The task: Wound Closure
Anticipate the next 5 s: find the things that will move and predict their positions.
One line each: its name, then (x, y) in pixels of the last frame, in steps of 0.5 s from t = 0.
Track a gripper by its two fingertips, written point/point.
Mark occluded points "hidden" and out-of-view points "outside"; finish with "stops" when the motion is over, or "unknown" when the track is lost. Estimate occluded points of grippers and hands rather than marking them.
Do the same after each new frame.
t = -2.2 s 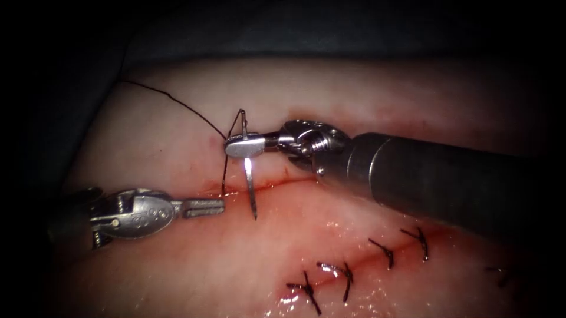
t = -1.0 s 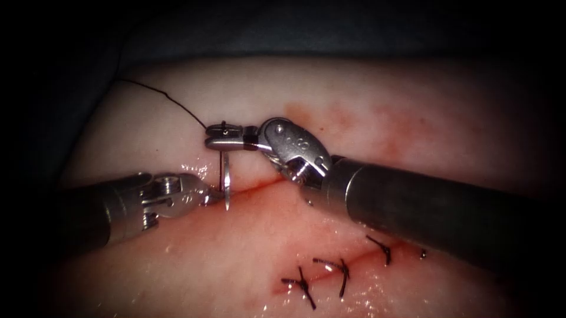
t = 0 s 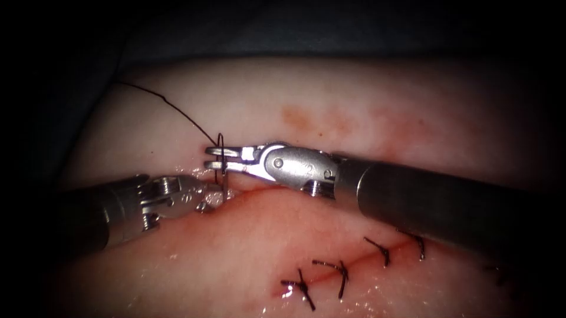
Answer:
curved suture needle: (225, 176) (225, 176) (226, 176) (227, 174) (227, 175) (228, 177) (229, 176) (230, 176) (230, 177) (229, 183) (227, 192)
left gripper: (222, 188)/(215, 208) (219, 190)/(211, 213) (207, 195)/(208, 225) (213, 225)/(216, 249) (224, 252)/(227, 268) (228, 251)/(230, 264) (229, 247)/(230, 258) (230, 249)/(231, 260) (229, 252)/(230, 262) (230, 257)/(230, 263) (229, 263)/(228, 269)
right gripper: (205, 151)/(204, 165) (206, 149)/(205, 164) (207, 150)/(206, 164) (208, 145)/(207, 158) (209, 145)/(206, 157) (210, 149)/(206, 160) (210, 145)/(208, 155) (210, 143)/(209, 153) (210, 146)/(209, 156) (209, 155)/(207, 163) (206, 165)/(204, 173)

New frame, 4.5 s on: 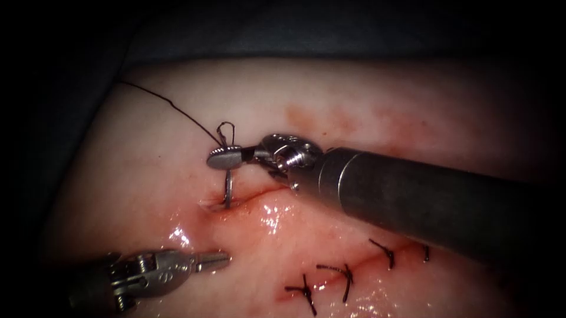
curved suture needle: (229, 182) (227, 191) (226, 198) (224, 203) (213, 207) (201, 210) (202, 209) (212, 214) (214, 217) (213, 222) (211, 228)
black suture thread: (191, 117) (190, 124) (189, 127) (188, 129) (183, 132) (177, 135) (180, 135) (184, 137) (185, 138) (185, 141) (182, 145)
left gripper: (230, 256)/(230, 262) (229, 262)/(228, 269) (227, 267)/(226, 273) (225, 270)/(224, 276) (215, 274)/(214, 281) (202, 278)/(201, 285) (187, 275)/(187, 283) (186, 261)/(186, 269) (188, 252)/(188, 259) (185, 249)/(185, 257) (183, 249)/(183, 258)
right gripper: (210, 155)/(207, 163) (206, 165)/(204, 173) (205, 172)/(203, 180) (205, 177)/(203, 185) (193, 180)/(190, 188) (177, 182)/(175, 191) (175, 182)/(173, 191) (186, 186)/(183, 196) (191, 188)/(188, 198) (191, 193)/(189, 202) (189, 200)/(187, 210)

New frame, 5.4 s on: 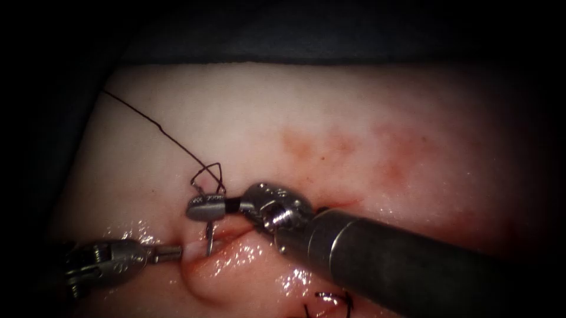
curved suture needle: (210, 231) (212, 229) (213, 231) (213, 233) (212, 235) (209, 239) (205, 240) (180, 262) (190, 249) (209, 226) (228, 203)
black suture thread: (182, 146) (184, 148) (186, 152) (186, 155) (186, 158) (184, 161) (182, 162) (185, 164) (190, 154) (195, 142) (200, 130)
left gripper: (182, 249)/(182, 258) (181, 249)/(181, 258) (181, 250)/(180, 258) (177, 251)/(176, 259) (174, 251)/(172, 259) (171, 252)/(169, 260) (169, 253)/(167, 261) (168, 254)/(166, 261) (170, 246)/(169, 254) (172, 236)/(171, 244) (174, 227)/(174, 234)
right gripper: (188, 203)/(186, 213) (190, 205)/(189, 212) (192, 211)/(190, 216) (192, 214)/(190, 220) (192, 218)/(190, 223) (189, 222)/(187, 227) (184, 223)/(182, 228) (158, 245)/(157, 251) (172, 229)/(172, 237) (199, 203)/(199, 214) (225, 176)/(225, 190)

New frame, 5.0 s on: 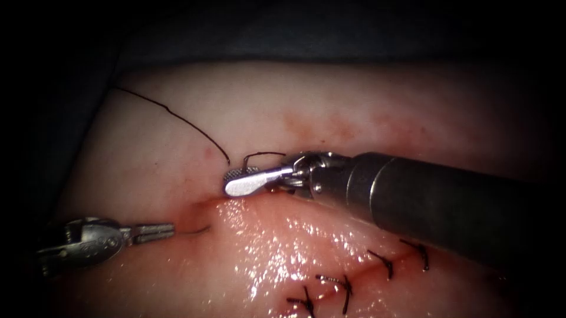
curved suture needle: (228, 203) (230, 204) (230, 205) (228, 208) (220, 225) (204, 246) (173, 250) (154, 245) (151, 247) (154, 253) (160, 258)
left gripper: (174, 227)/(174, 234) (187, 221)/(185, 240) (212, 207)/(210, 237) (219, 221)/(215, 240) (218, 237)/(213, 251) (205, 255)/(199, 268) (158, 277)/(152, 295) (134, 288)/(130, 308) (134, 296)/(133, 313) (138, 299)/(137, 315) (148, 300)/(146, 314)
right gripper: (225, 176)/(225, 190) (237, 171)/(241, 187) (241, 181)/(245, 197) (240, 183)/(245, 199) (242, 187)/(248, 203) (248, 193)/(255, 213) (264, 210)/(275, 244) (241, 212)/(249, 255) (209, 204)/(213, 247) (204, 208)/(204, 228) (210, 241)/(210, 250)

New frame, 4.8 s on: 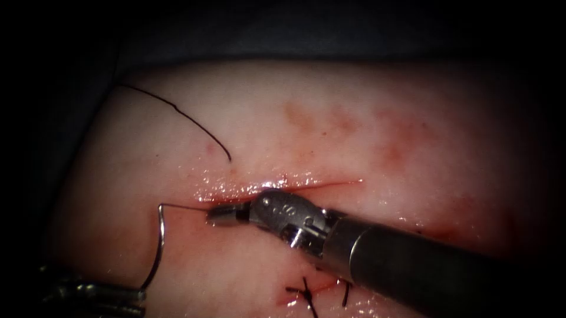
curved suture needle: (159, 252) (161, 267) (138, 244) (114, 222) (91, 200) (125, 185) (95, 151) (83, 126) (80, 119) (91, 146) (98, 158)
black suture thread: (202, 126) (210, 136) (199, 135) (188, 134) (177, 133) (187, 194) (177, 168) (176, 139) (174, 138) (173, 179) (174, 203)
left gripper: (146, 294)/(144, 312) (150, 308)/(148, 317) (128, 285)/(126, 297) (105, 261)/(105, 276) (82, 238)/(83, 255) (110, 222)/(111, 237) (85, 177)/(88, 190) (78, 150)/(82, 162) (76, 141)/(81, 154) (89, 170)/(94, 183) (97, 182)/(102, 194)
right gripper: (207, 213)/(207, 221) (215, 283)/(214, 293) (214, 261)/(213, 271) (213, 240)/(212, 250) (211, 219)/(211, 228) outside (210, 263)/(228, 313) (212, 215)/(224, 262) (218, 217)/(221, 241) outside outside

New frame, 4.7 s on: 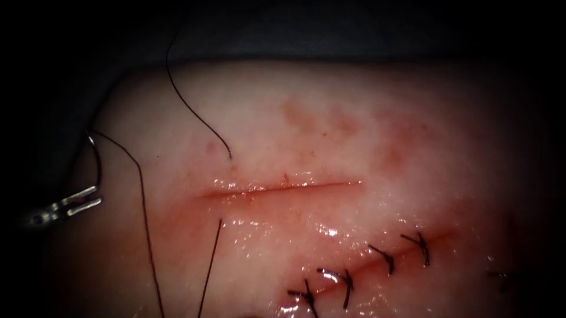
curved suture needle: (98, 163) (97, 154) (96, 145) (96, 135) (104, 134) (104, 133) (112, 132) (114, 132) stops
left gripper: (97, 188)/(103, 201) (96, 178)/(102, 190) (96, 167)/(101, 179) (95, 156)/(100, 168) (103, 154)/(109, 166) (104, 154)/(110, 165) (112, 152)/(117, 164) (114, 153)/(120, 164) stops
right gripper: outside outside outside outside (212, 278)/(232, 317) (205, 206)/(227, 249) (221, 292)/(227, 305) (213, 284)/(229, 307) (200, 254)/(232, 296) (206, 225)/(224, 253) (215, 235)/(219, 245)

